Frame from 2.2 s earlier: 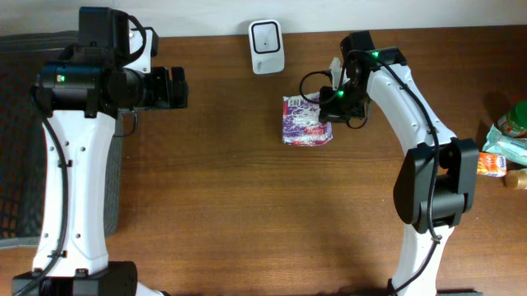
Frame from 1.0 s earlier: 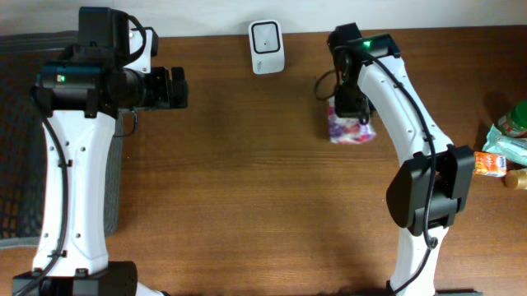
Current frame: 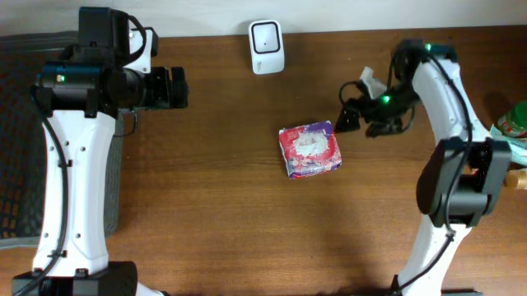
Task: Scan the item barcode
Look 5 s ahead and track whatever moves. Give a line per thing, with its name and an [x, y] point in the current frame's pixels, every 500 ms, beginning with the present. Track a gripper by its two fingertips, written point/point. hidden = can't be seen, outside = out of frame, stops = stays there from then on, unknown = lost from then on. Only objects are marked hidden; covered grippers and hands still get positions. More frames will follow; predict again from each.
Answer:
red and purple packet: [310, 150] [292, 126] [264, 32] [269, 38] [338, 31] [386, 74] [434, 118] [454, 135] stops
robot's right gripper: [335, 130]/[363, 133] [302, 147]/[302, 147] [266, 34]/[266, 34] [257, 52]/[258, 52] [357, 42]/[357, 42] [505, 133]/[505, 133] [479, 119]/[484, 127] [495, 100]/[517, 131] [421, 208]/[463, 234] [418, 215]/[460, 240] [386, 183]/[431, 182]

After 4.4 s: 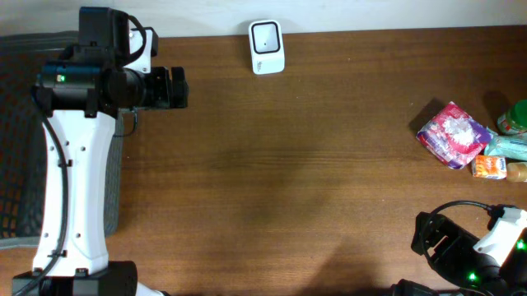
robot's left gripper: [137, 94]/[185, 89] [137, 94]/[185, 89] [137, 94]/[185, 89] [137, 94]/[185, 89] [137, 94]/[185, 89] [137, 94]/[185, 89] [140, 94]/[187, 90] [152, 154]/[197, 158] [157, 181]/[201, 190] [143, 185]/[187, 191] [140, 187]/[183, 189]
robot's right gripper: [420, 215]/[462, 242] [390, 191]/[436, 192] [380, 180]/[424, 176] [372, 176]/[414, 173] stops

